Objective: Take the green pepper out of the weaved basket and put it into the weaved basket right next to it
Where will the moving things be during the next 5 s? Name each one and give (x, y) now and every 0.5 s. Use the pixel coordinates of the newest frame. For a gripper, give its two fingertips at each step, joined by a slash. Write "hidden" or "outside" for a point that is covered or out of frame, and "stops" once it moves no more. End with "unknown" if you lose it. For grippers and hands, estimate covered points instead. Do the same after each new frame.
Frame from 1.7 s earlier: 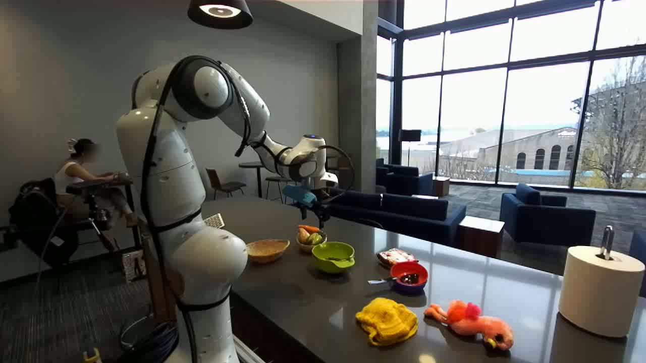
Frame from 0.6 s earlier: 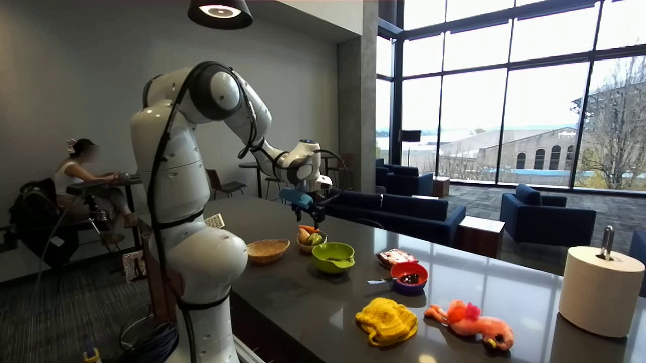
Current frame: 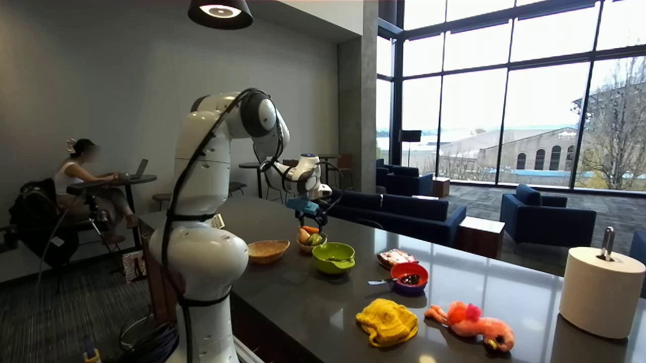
gripper: (320, 232)/(304, 227) (325, 233)/(309, 229) (331, 231)/(316, 227) (337, 232)/(322, 228) (334, 236)/(320, 231) (328, 237)/(319, 234) (326, 235)/(325, 235) (328, 236)/(322, 234) (331, 235)/(318, 230) stops

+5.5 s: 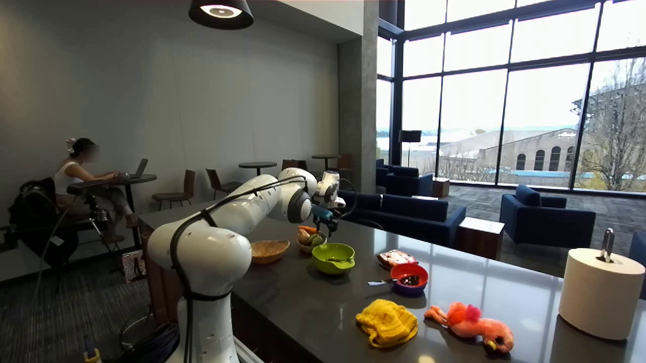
green pepper: (315, 240) (315, 240) (315, 240) (315, 238) (316, 236) (317, 229) (317, 224) (306, 223) (291, 227) (279, 234) (274, 240)
gripper: (330, 236)/(319, 231) (326, 236)/(322, 234) (325, 236)/(324, 235) (325, 233)/(324, 233) (325, 227)/(324, 227) (326, 220)/(325, 220) (327, 214)/(327, 213) (315, 214)/(314, 214) (301, 218)/(300, 217) (290, 222)/(289, 222) (282, 234)/(281, 234)

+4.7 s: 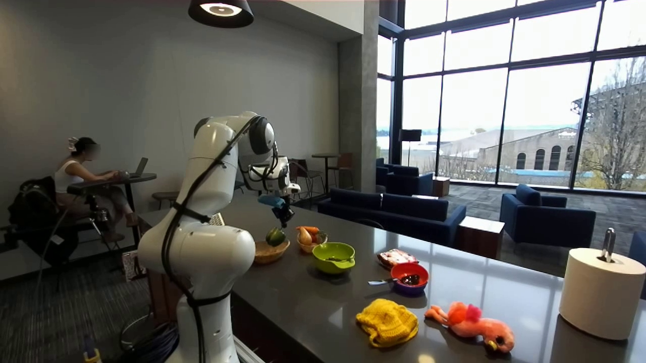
gripper: (286, 227)/(285, 227) (282, 234)/(281, 233) (279, 229)/(279, 229) (275, 229)/(274, 228) (273, 229)/(271, 228) (272, 230)/(271, 230) (275, 232)/(274, 232) (279, 233)/(274, 232) (286, 229)/(272, 227) (299, 223)/(283, 221) (311, 223)/(295, 222)

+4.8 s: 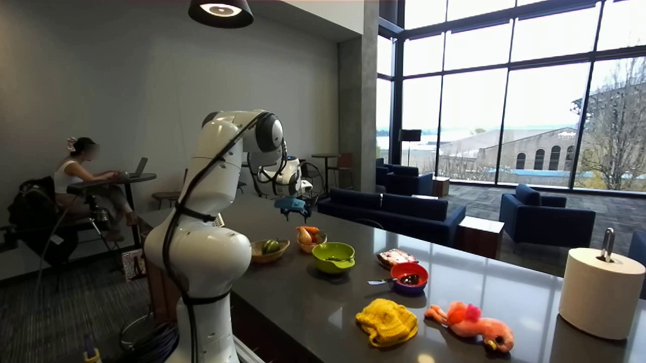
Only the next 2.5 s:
gripper: (306, 223)/(290, 221) (319, 225)/(303, 223) (332, 227)/(318, 224) (332, 231)/(318, 227) (328, 234)/(312, 228) (325, 235)/(308, 230)

